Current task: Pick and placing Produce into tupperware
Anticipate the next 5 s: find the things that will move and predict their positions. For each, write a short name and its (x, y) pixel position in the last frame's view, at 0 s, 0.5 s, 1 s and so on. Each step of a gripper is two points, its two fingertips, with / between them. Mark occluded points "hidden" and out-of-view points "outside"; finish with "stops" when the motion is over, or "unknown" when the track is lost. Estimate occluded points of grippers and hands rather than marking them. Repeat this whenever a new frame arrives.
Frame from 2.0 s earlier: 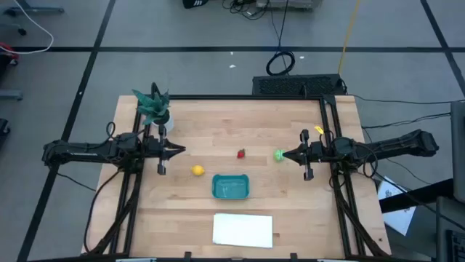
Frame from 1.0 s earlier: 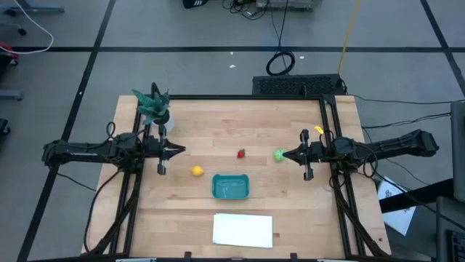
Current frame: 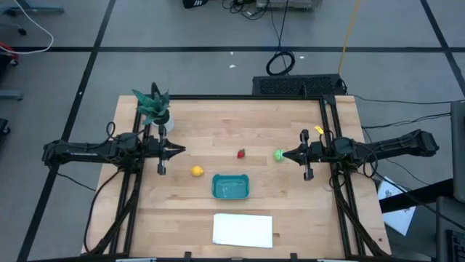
robot's left gripper: (186, 148)/(186, 150) (186, 148)/(186, 150) (186, 148)/(186, 150) (186, 148)/(186, 149) (184, 145)/(184, 147) (183, 145)/(183, 146) (184, 146)/(184, 148) (183, 142)/(183, 144) (187, 138)/(187, 140) (194, 135)/(194, 137) (193, 129)/(193, 131)

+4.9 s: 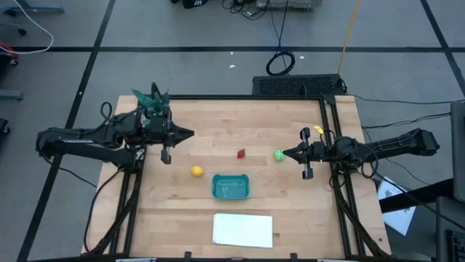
robot's left gripper: (194, 131)/(194, 133) (199, 126)/(199, 128) (206, 130)/(206, 132) (203, 133)/(203, 135) (194, 137)/(194, 139) (197, 141)/(197, 143) (196, 144)/(195, 145) (196, 144)/(196, 146) (197, 147)/(195, 151) (199, 146)/(194, 160) (198, 148)/(193, 165)

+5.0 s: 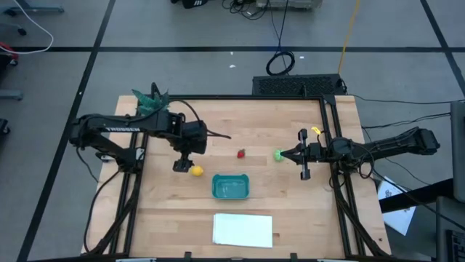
yellow lemon: (197, 171) (197, 171) (197, 171) (197, 171) (197, 171) (197, 169) (198, 167) (197, 164) (198, 160) (199, 156) (199, 153)
robot's left gripper: (198, 148)/(193, 165) (199, 154)/(194, 169) (200, 159)/(195, 174) (201, 162)/(197, 176) (202, 163)/(198, 178) (202, 161)/(199, 175) (201, 164)/(199, 172) (199, 162)/(197, 171) (201, 156)/(198, 165) (203, 151)/(200, 161) (202, 148)/(199, 158)

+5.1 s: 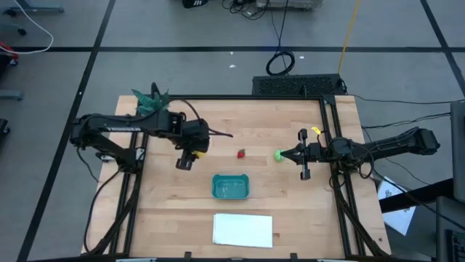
yellow lemon: (199, 152) (199, 148) (202, 147) (212, 148) (226, 153) (226, 163) (225, 174) (226, 181) stops
robot's left gripper: (202, 147)/(199, 157) (202, 142)/(200, 152) (205, 142)/(202, 152) (212, 144)/(210, 154) (227, 147)/(224, 158) (229, 153)/(227, 164) (228, 167)/(225, 178) (226, 175)/(223, 187) (231, 174)/(228, 185) stops

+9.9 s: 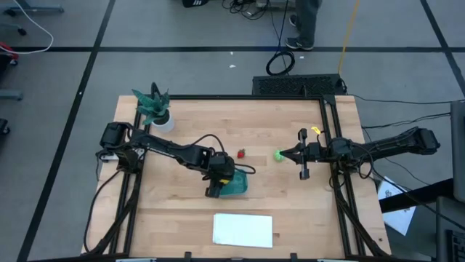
robot's left gripper: (228, 176)/(225, 185) (225, 180)/(225, 181) (225, 181)/(225, 181) (223, 176)/(223, 176) (218, 165)/(218, 165) (207, 149)/(207, 149) (190, 136)/(190, 137) (176, 134)/(176, 135) (175, 141)/(175, 141) (181, 147)/(181, 147) (178, 151)/(178, 152)

